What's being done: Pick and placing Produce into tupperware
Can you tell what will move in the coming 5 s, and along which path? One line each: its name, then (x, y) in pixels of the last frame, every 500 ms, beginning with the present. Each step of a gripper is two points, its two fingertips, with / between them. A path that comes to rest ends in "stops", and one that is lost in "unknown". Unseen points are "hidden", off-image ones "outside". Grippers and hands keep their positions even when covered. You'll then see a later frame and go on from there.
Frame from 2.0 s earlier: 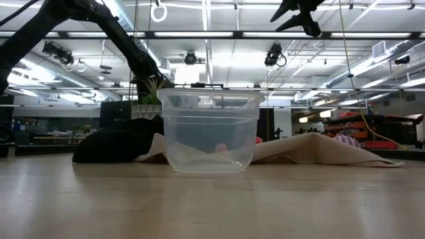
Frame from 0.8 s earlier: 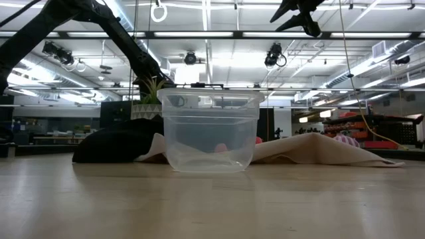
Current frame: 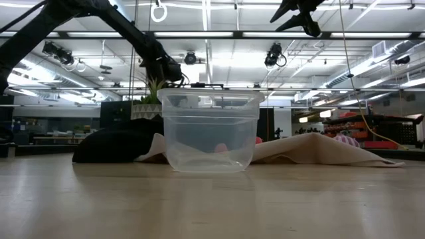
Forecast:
green toy watermelon: hidden (175, 98) (189, 79) (207, 55) (224, 29) hidden (206, 17) (210, 44) (216, 76) (218, 87) (217, 89)
robot's left gripper: (158, 125)/(173, 122) (166, 104)/(180, 101) (174, 78)/(187, 73) (198, 60)/(211, 50) (215, 42)/(230, 24) (222, 9)/outside (194, 13)/outside (200, 65)/(211, 49) (202, 87)/(214, 77) (204, 96)/(217, 90) (204, 95)/(215, 90)
robot's right gripper: (270, 22)/(274, 31) (270, 22)/(274, 31) (270, 22)/(274, 31) (270, 22)/(274, 31) (279, 30)/(283, 38) (282, 32)/(285, 39) (282, 32)/(285, 39) (283, 32)/(286, 40) stops

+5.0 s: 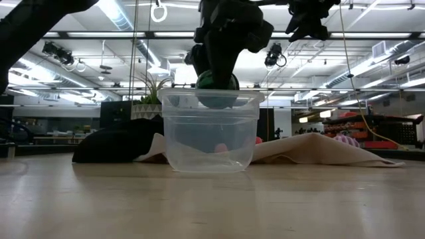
green toy watermelon: (217, 89) (218, 125) (222, 141) stops
robot's left gripper: (204, 95)/(215, 90) (202, 94)/(213, 92) (203, 90)/(212, 89) (263, 56)/(263, 56) outside outside outside outside outside outside outside
robot's right gripper: (285, 33)/(289, 41) (285, 33)/(289, 41) (285, 33)/(289, 41) (285, 34)/(289, 41) (286, 34)/(290, 42) (286, 34)/(290, 42) (288, 35)/(291, 43) (288, 35)/(291, 43) (282, 32)/(286, 40) (277, 29)/(281, 37) (253, 55)/(258, 62)

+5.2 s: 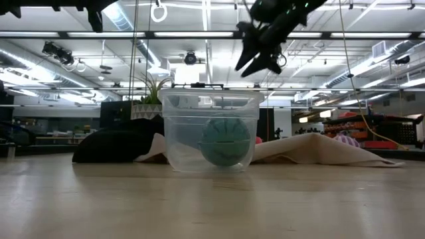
robot's right gripper: (235, 72)/(240, 78) (233, 82)/(239, 88) (231, 91)/(235, 95) (251, 119)/(252, 119) (249, 119)/(248, 118) (265, 135)/(263, 132) (258, 136)/(255, 132) (261, 143)/(257, 139) (256, 145)/(253, 140) (253, 152)/(252, 148) (252, 151)/(250, 148)

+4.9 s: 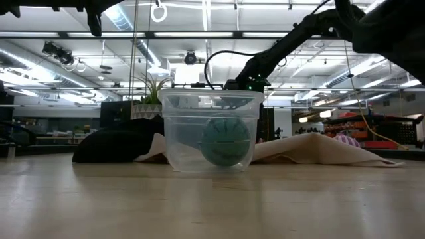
red toy pepper: (252, 143) (250, 135) (230, 103) (211, 70) (197, 51) (209, 84) (213, 125) (211, 145) stops
robot's right gripper: (250, 152)/(249, 148) (246, 140)/(245, 137) (210, 85)/(211, 88) (191, 35)/(196, 50) (190, 54)/(196, 70) (200, 95)/(207, 107) (204, 100)/(211, 112) (197, 86)/(207, 98) (209, 105)/(226, 108) (214, 117)/(234, 120) (214, 131)/(237, 136)

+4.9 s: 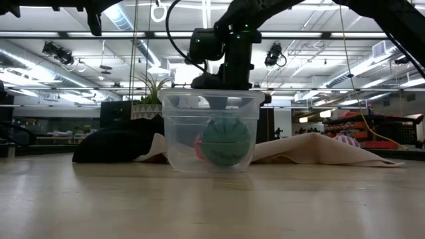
small pink toy fruit: hidden hidden hidden hidden hidden hidden (218, 90) (213, 54) (226, 90) hidden hidden
robot's right gripper: (217, 130)/(241, 134) (211, 142)/(235, 146) (208, 145)/(231, 150) (207, 144)/(226, 148) (212, 153)/(230, 157) (216, 153)/(226, 155) (214, 105)/(223, 110) (212, 30)/(218, 44) (230, 99)/(236, 106) (226, 93)/(238, 104) (262, 97)/(275, 99)

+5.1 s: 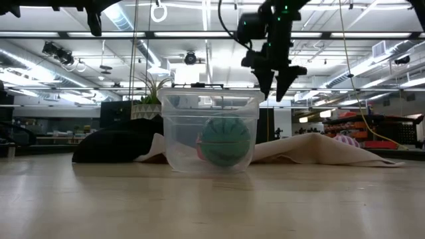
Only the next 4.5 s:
robot's right gripper: (264, 101)/(278, 102) (279, 128)/(296, 130) (272, 138)/(292, 141) (275, 144)/(296, 147) (275, 144)/(295, 147) (275, 144)/(296, 147) (273, 152)/(294, 155) (275, 152)/(291, 154) (278, 153)/(287, 154) (254, 127)/(261, 130)

